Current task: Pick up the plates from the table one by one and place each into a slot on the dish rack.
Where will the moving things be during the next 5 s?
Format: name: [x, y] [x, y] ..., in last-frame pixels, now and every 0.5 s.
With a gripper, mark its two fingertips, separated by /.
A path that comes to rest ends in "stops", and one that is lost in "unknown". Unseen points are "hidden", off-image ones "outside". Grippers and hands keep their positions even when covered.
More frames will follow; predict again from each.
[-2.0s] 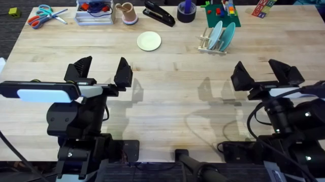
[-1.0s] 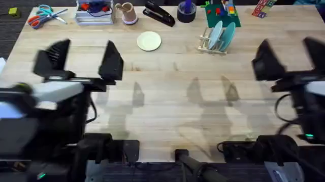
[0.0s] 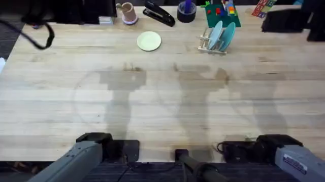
robot's left gripper: [66, 7]/[105, 8] [85, 22]/[116, 22] [104, 15]/[104, 15] outside outside [131, 6]/[131, 6] [135, 21]/[135, 21] [137, 27]/[137, 27] [139, 33]/[139, 33] [140, 36]/[140, 36] [143, 37]/[143, 37]
robot's right gripper: [268, 25]/[306, 25] [247, 23]/[279, 22] [243, 29]/[274, 29] stops

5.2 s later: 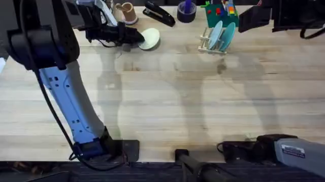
pale yellow plate: [149, 39] [149, 39] [149, 39] [149, 38] [149, 38] [149, 38] [149, 38] [149, 38] [149, 37] [149, 34] [151, 29]
robot's right gripper: [243, 30]/[274, 29] [243, 30]/[274, 29] [240, 35]/[272, 32] [210, 36]/[237, 31] [179, 26]/[202, 24] [161, 23]/[181, 25] [151, 25]/[168, 30] [147, 28]/[163, 36] [144, 33]/[154, 38] [151, 37]/[151, 37] [153, 36]/[153, 36]

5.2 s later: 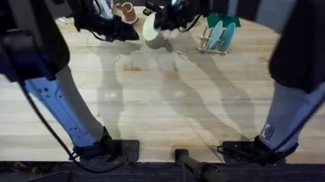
pale yellow plate: [152, 27] [181, 24] [210, 21] [237, 19] [248, 20] [254, 19] [264, 18] [267, 15] [256, 10] [257, 7] [246, 12]
robot's left gripper: [138, 37]/[138, 37] [125, 20]/[125, 20] [116, 12]/[116, 12] [131, 26]/[131, 26] [122, 27]/[151, 33] stops
robot's right gripper: [157, 27]/[157, 27] [173, 5]/[173, 5] [212, 3]/[212, 3] [247, 18]/[247, 18] [257, 19]/[257, 19] [261, 22]/[261, 22] [279, 14]/[279, 14] [278, 9]/[278, 9] [267, 4]/[267, 4] outside [253, 6]/[253, 6]

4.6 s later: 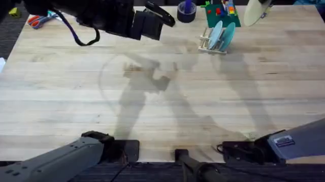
pale yellow plate: [257, 7] [244, 14] [239, 20] [232, 25] [228, 30] [226, 33] [224, 34] stops
robot's right gripper: outside [252, 8]/[252, 8] [245, 15]/[245, 15] [237, 22]/[237, 22] [233, 25]/[233, 25] [231, 27]/[231, 27] [228, 31]/[228, 31] [228, 31]/[228, 31] [226, 30]/[230, 31] [232, 26]/[235, 26] outside/[267, 0]

